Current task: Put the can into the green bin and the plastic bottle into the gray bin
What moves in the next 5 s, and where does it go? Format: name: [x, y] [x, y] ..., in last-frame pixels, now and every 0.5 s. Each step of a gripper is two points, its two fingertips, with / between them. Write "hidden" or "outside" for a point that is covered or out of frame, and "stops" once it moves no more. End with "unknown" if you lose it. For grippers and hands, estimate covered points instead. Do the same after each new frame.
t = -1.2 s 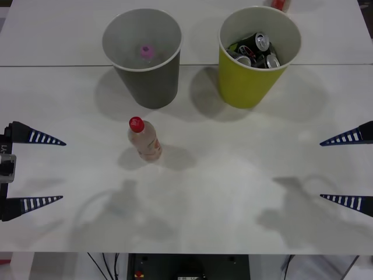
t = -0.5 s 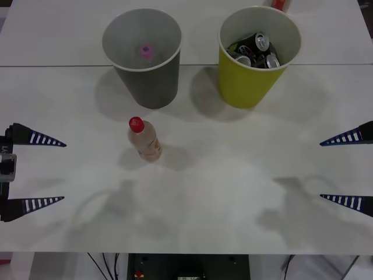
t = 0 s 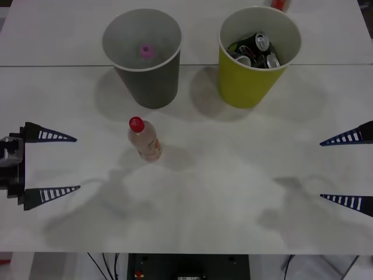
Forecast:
plastic bottle with red cap: [145, 140] [145, 140] [145, 140] [145, 140] [145, 140] [145, 140] [146, 140] [148, 139] [148, 134] [125, 127] [106, 104]
robot's left gripper: [78, 186]/[74, 143] [93, 181]/[86, 142] [110, 174]/[100, 138] [123, 167]/[110, 133] [138, 162]/[124, 129] [151, 157]/[137, 124] [163, 152]/[148, 120] [163, 142]/[157, 129] [161, 138]/[159, 132] [139, 132]/[136, 127] [103, 125]/[101, 120]

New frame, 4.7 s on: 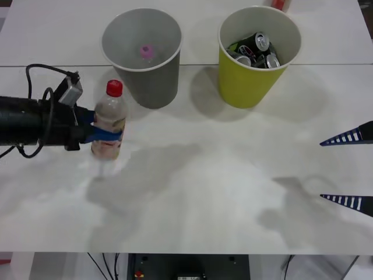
plastic bottle with red cap: [109, 123] [103, 88] [97, 53] [96, 22] [118, 12] [133, 21] [137, 38] [136, 50] [134, 62] stops
robot's left gripper: [122, 129]/[119, 124] [91, 115]/[89, 109] [95, 70]/[92, 66] [107, 21]/[103, 18] [131, 5]/[126, 1] [145, 7]/outside [142, 15]/outside [104, 39]/[84, 19] [64, 77]/[56, 47] [53, 126]/[52, 84] [50, 159]/[54, 115]

